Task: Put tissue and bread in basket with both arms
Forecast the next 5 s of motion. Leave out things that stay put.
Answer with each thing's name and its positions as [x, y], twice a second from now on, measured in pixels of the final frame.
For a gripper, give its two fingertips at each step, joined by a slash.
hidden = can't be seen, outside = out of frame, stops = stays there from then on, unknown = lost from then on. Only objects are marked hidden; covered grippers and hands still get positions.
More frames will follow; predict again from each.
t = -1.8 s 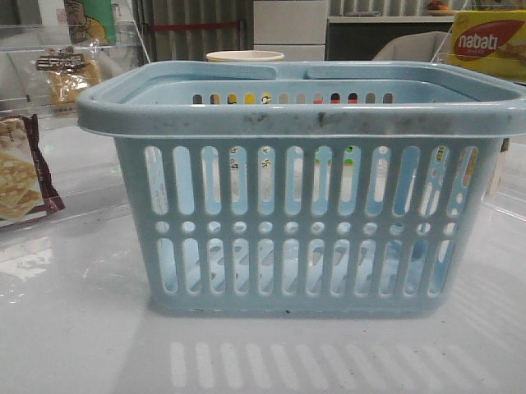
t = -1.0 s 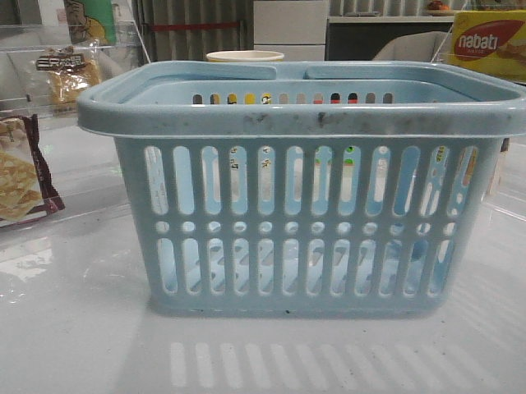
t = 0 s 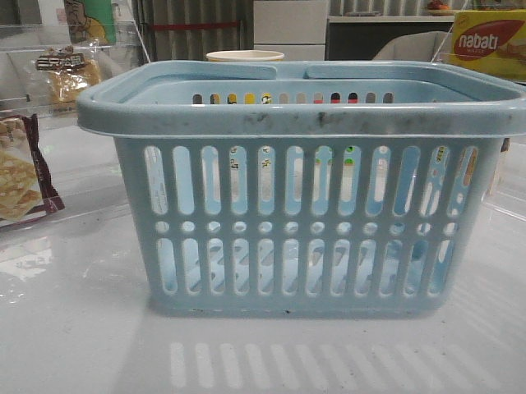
small black tissue pack: hidden hidden hidden hidden hidden hidden hidden hidden hidden [329, 249] [354, 259]

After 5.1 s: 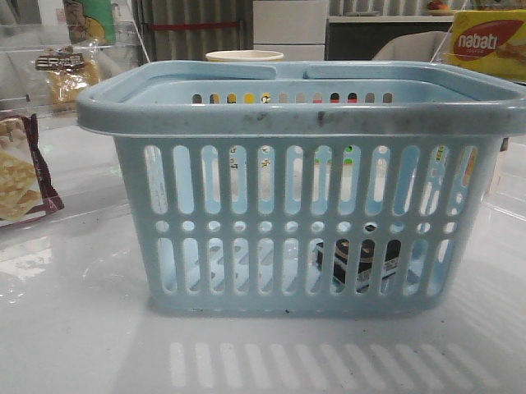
small black tissue pack: [358, 261] [358, 261] [358, 261] [358, 261] [358, 261] [358, 261] [358, 261] [371, 262] [382, 263] stops
bread in clear wrapper: [70, 78] [70, 78] [70, 78] [70, 78] [76, 76] [72, 41] hidden hidden [262, 232] stops
left gripper: outside outside [0, 37]/[51, 41] [9, 46]/[68, 52] [29, 83]/[70, 87] [53, 38]/[75, 33] outside outside outside outside outside

